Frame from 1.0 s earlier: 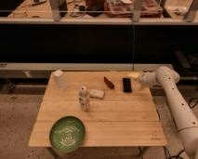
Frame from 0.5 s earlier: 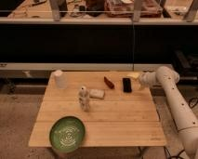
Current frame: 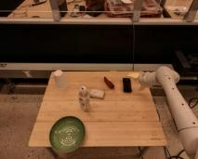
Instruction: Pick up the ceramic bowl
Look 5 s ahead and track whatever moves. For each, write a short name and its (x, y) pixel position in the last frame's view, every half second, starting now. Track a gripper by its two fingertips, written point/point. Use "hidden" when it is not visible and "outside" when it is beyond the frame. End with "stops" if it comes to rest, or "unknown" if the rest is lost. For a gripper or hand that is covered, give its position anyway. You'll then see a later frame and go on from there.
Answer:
robot's right gripper: (138, 88)/(126, 77) (138, 88)/(126, 77) (138, 88)/(126, 77) (138, 88)/(126, 77) (134, 93)/(122, 82) (123, 109)/(109, 101) (122, 112)/(106, 106) (111, 116)/(94, 113) (88, 128)/(69, 132) (86, 114)/(66, 118) (88, 115)/(69, 118)

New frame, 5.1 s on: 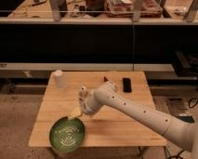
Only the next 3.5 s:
green ceramic bowl: (67, 135) (67, 135) (67, 135) (67, 135) (67, 135) (64, 137) (62, 134) (61, 131)
robot's right gripper: (88, 116)/(69, 119) (87, 118)/(75, 119) (88, 119)/(76, 120) (87, 122)/(75, 124) (86, 127)/(74, 130) (81, 133)/(75, 134) (77, 130)/(76, 131) (75, 126)/(74, 126)

